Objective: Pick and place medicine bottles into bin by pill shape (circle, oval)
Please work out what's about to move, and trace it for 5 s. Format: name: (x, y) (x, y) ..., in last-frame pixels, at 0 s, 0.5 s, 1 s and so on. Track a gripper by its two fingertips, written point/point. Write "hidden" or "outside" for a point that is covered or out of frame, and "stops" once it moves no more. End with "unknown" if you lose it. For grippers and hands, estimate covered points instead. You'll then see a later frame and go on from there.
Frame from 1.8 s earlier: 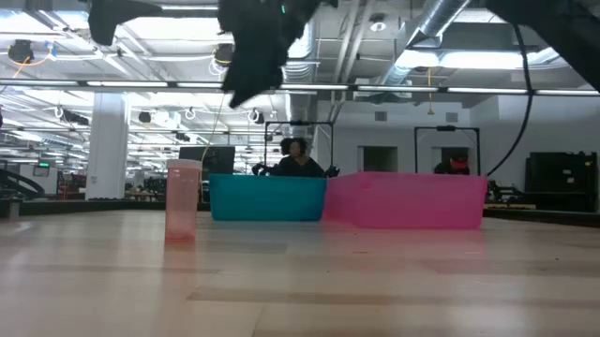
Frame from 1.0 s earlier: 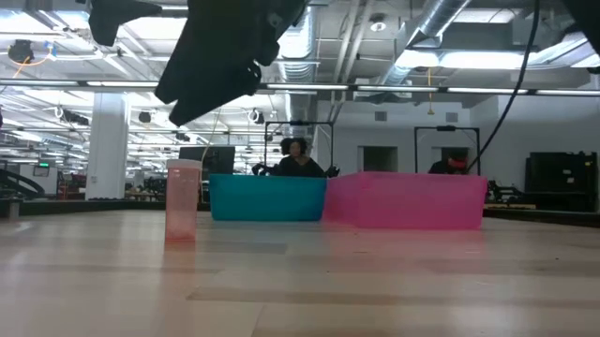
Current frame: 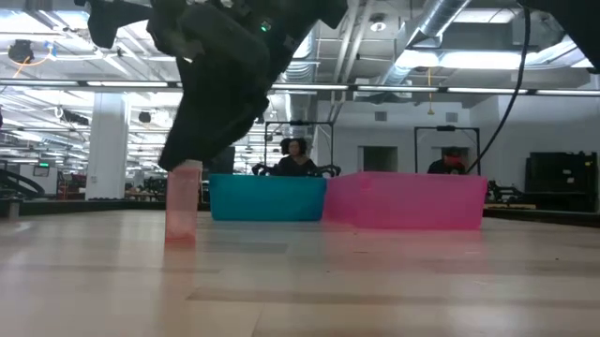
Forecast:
translucent pink medicine bottle: (183, 200) (182, 199) (196, 144) (232, 116) (251, 141) hidden hidden hidden hidden hidden hidden
robot's right gripper: (159, 167)/(174, 172) (173, 185)/(181, 186) (179, 144)/(184, 148) (242, 94)/(248, 98) (251, 162)/(256, 161) (252, 174)/(257, 172) (255, 174)/(260, 173) (249, 171)/(254, 169) (253, 182)/(257, 180) (258, 193)/(262, 191) (256, 193)/(262, 190)

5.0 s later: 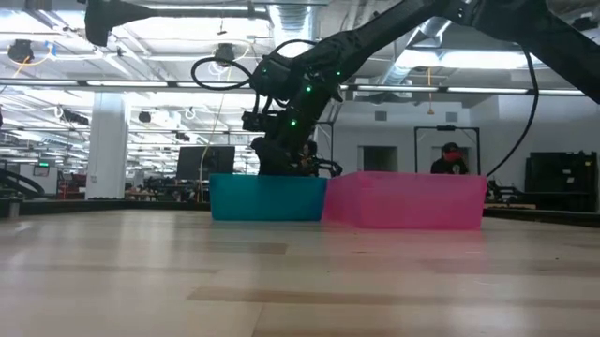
robot's left gripper: (153, 16)/outside (153, 17)/outside (153, 17)/outside (149, 33)/(155, 7) (149, 7)/outside (158, 61)/(156, 32) (165, 99)/(158, 69) (165, 112)/(164, 88) stops
robot's right gripper: (256, 193)/(262, 190) (255, 193)/(263, 190) (250, 157)/(259, 156) (307, 28)/(312, 35) outside/(397, 13) (450, 38)/(443, 61) (460, 83)/(453, 103) (455, 103)/(452, 120) stops

